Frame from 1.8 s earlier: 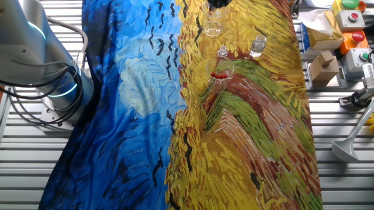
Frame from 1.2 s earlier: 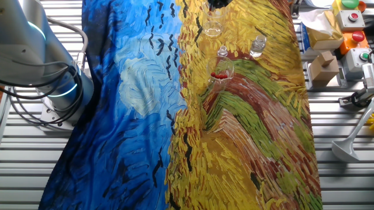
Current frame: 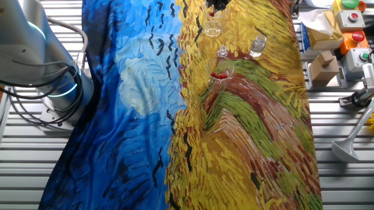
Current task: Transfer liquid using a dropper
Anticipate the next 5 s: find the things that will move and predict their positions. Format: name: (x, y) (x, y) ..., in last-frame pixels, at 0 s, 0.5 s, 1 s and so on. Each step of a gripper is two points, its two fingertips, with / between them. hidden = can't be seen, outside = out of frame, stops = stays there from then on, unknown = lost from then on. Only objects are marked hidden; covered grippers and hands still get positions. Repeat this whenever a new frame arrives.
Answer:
gripper: (211, 10)/(213, 11) (211, 10)/(213, 11) (211, 10)/(213, 11) (211, 10)/(213, 11) (210, 9)/(213, 12) (209, 8)/(213, 11) (215, 14)/(216, 15) (218, 22)/(218, 22) (218, 22)/(218, 22) (224, 32)/(224, 32) (229, 48)/(229, 48)

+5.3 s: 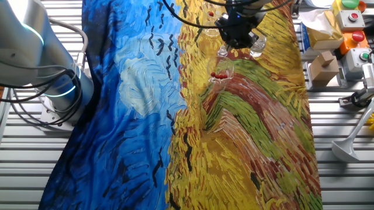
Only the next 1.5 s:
gripper: (229, 49)/(229, 49) (232, 56)/(232, 56) (236, 81)/(236, 81) (236, 81)/(236, 81)

